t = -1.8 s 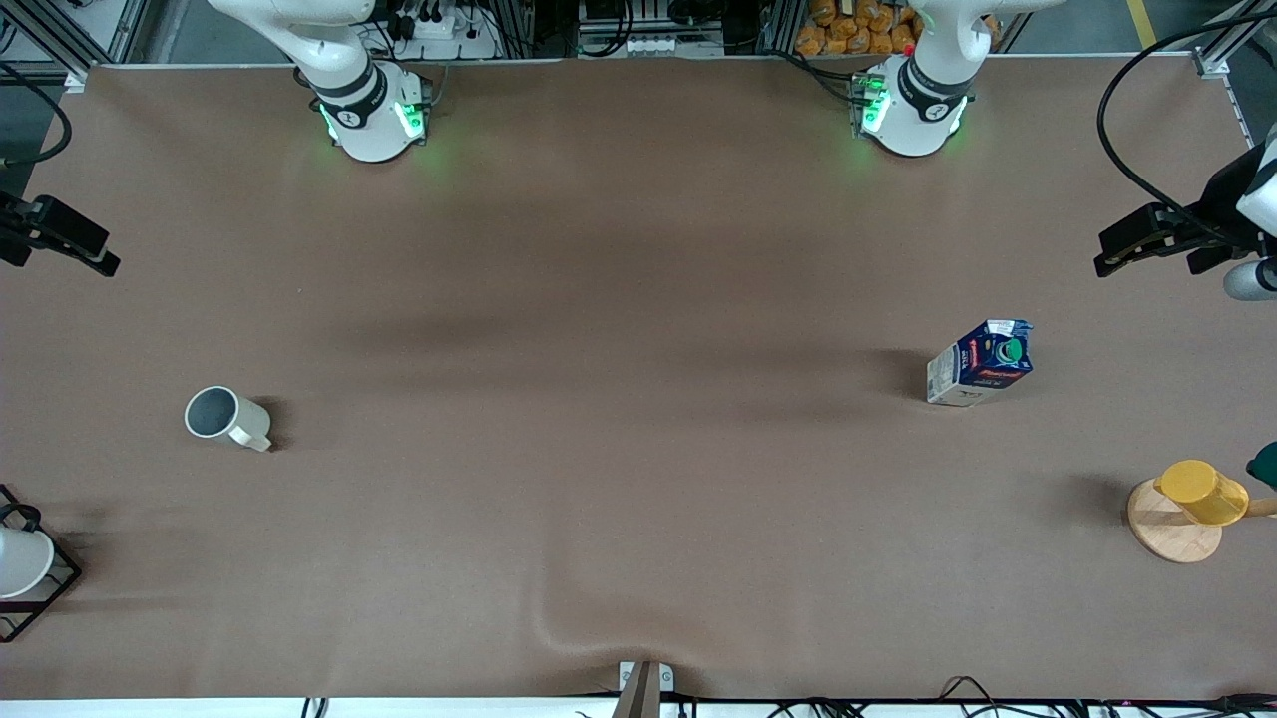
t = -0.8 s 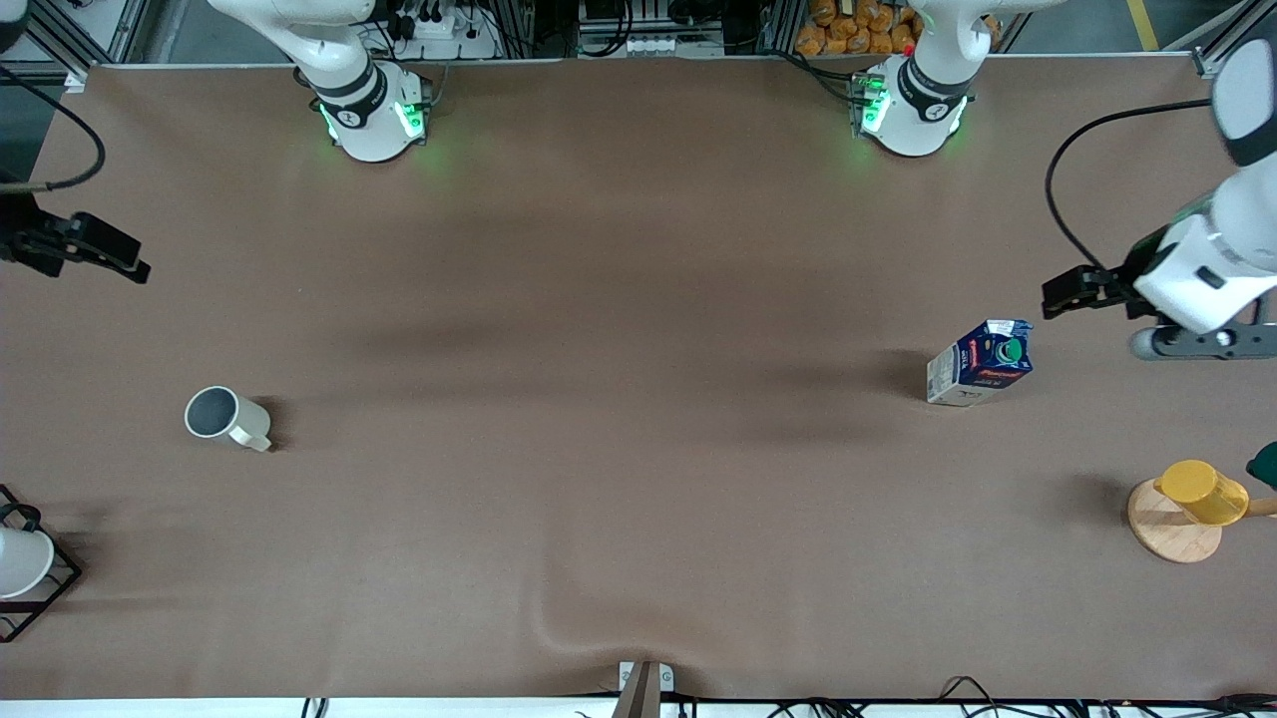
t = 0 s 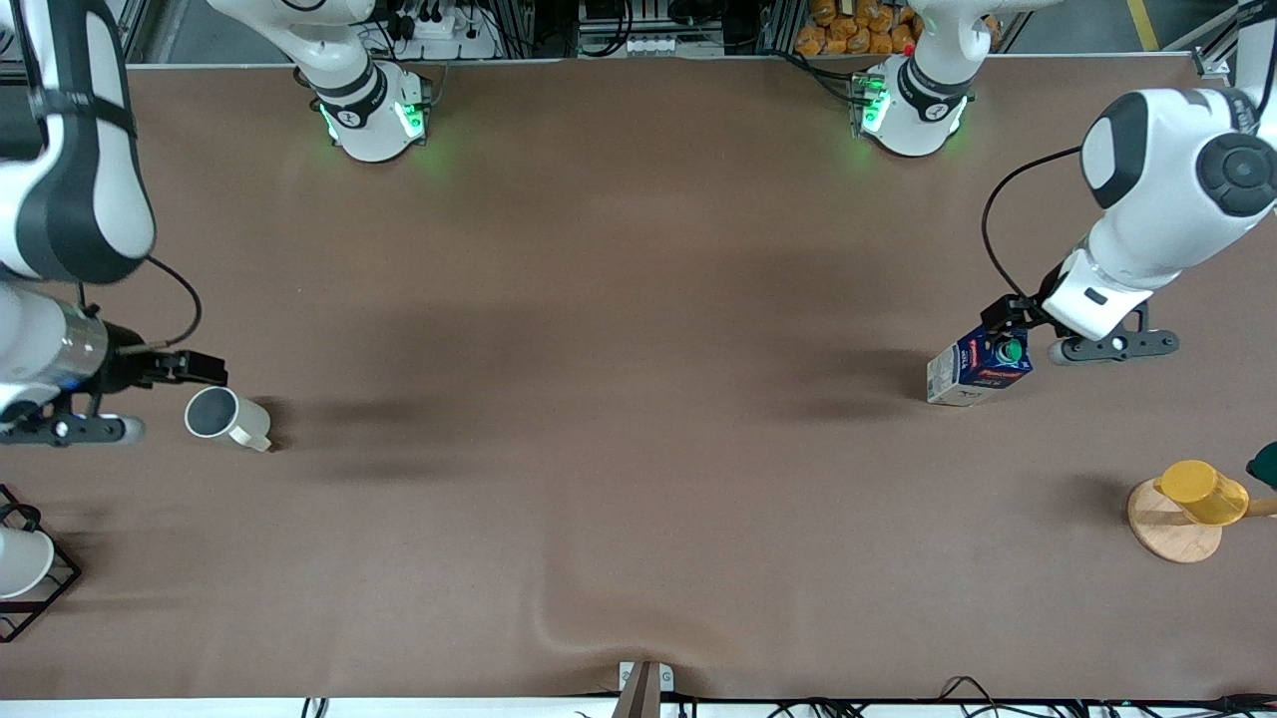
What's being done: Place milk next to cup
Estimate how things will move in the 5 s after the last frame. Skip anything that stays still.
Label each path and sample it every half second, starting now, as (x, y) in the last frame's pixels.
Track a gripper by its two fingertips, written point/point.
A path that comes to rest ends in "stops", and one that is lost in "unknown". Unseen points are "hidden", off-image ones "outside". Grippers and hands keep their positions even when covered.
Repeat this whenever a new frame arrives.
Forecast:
grey mug: (226, 417) (226, 417) (226, 417) (226, 417) (226, 418) (224, 428) (262, 458) hidden hidden hidden hidden
blue and white milk carton: (978, 363) (978, 363) (978, 363) (978, 363) (971, 363) (951, 363) (936, 353) (940, 355) stops
robot's left gripper: (993, 338)/(1056, 332) (973, 346)/(1034, 344) (988, 350)/(1049, 354) (988, 350)/(1049, 355) (989, 351)/(1027, 354) (959, 347)/(985, 349) (937, 337)/(966, 338) (957, 330)/(991, 332) (960, 327)/(995, 329) (967, 322)/(1002, 324) (958, 326)/(992, 328)
robot's right gripper: (152, 379)/(221, 378) (169, 427)/(230, 415) (202, 426)/(257, 412) (217, 416)/(270, 403) (225, 417)/(264, 408) (242, 422)/(245, 421) (261, 454)/(264, 452) (404, 465)/(406, 463) (547, 439)/(550, 437) (625, 407)/(628, 405) (634, 397)/(637, 395)

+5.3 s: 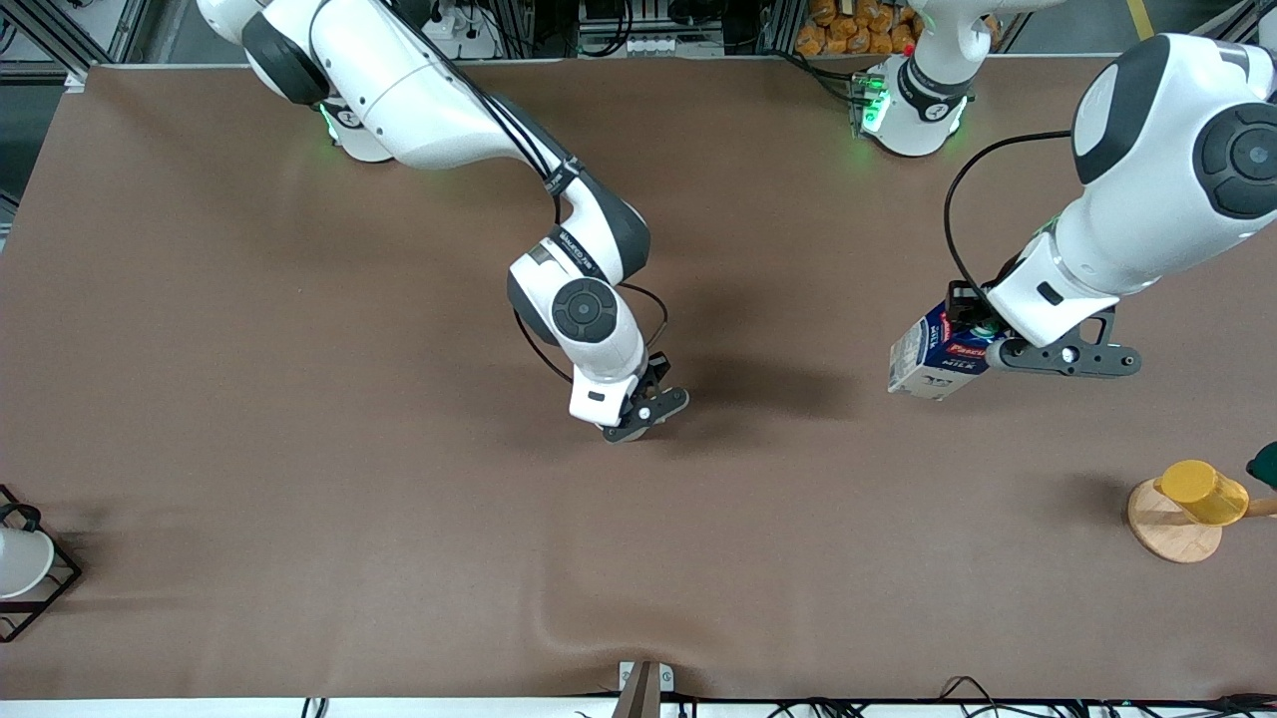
blue and white milk carton: (942, 351) (929, 345) (872, 329) (792, 312) (732, 312) (675, 315) (646, 321) (637, 329) (630, 333) stops
robot's left gripper: (956, 327)/(991, 329) (944, 321)/(979, 324) (884, 304)/(918, 307) (785, 282)/(817, 282) (711, 283)/(744, 280) (664, 293)/(695, 291) (630, 299)/(660, 297) (621, 314)/(650, 312) (616, 322)/(646, 321) (607, 331)/(667, 327) (716, 348)/(785, 334)
robot's right gripper: (632, 397)/(640, 392) (616, 407)/(660, 383) (528, 420)/(587, 397) (391, 418)/(456, 397) (214, 382)/(286, 366) (107, 327)/(185, 314) (89, 282)/(168, 278) (72, 253)/(155, 255) (82, 236)/(161, 239) (56, 225)/(138, 229) (55, 232)/(138, 238)

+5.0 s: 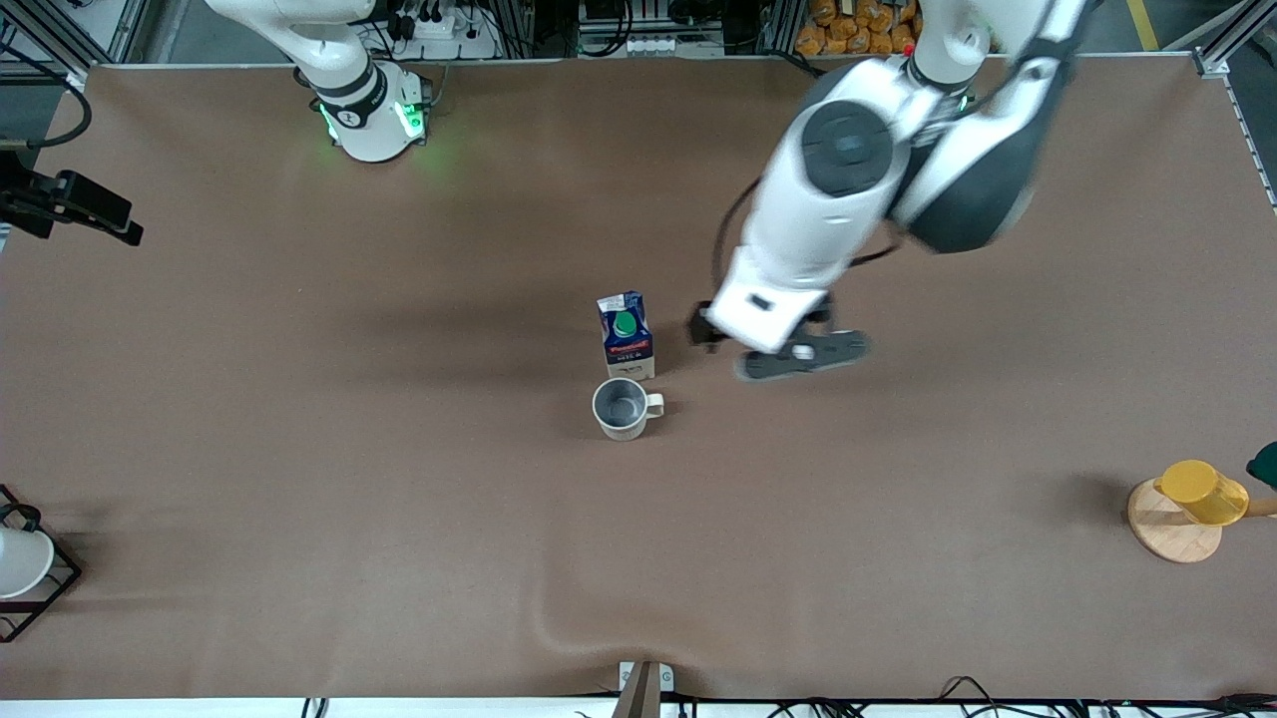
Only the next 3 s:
robot's left gripper: (706, 347)/(775, 334) (926, 369)/(1006, 362) (1020, 317)/(1107, 310) (1082, 298)/(1170, 294) (1080, 292)/(1169, 288) (1064, 285)/(1153, 283) (1061, 267)/(1149, 266)

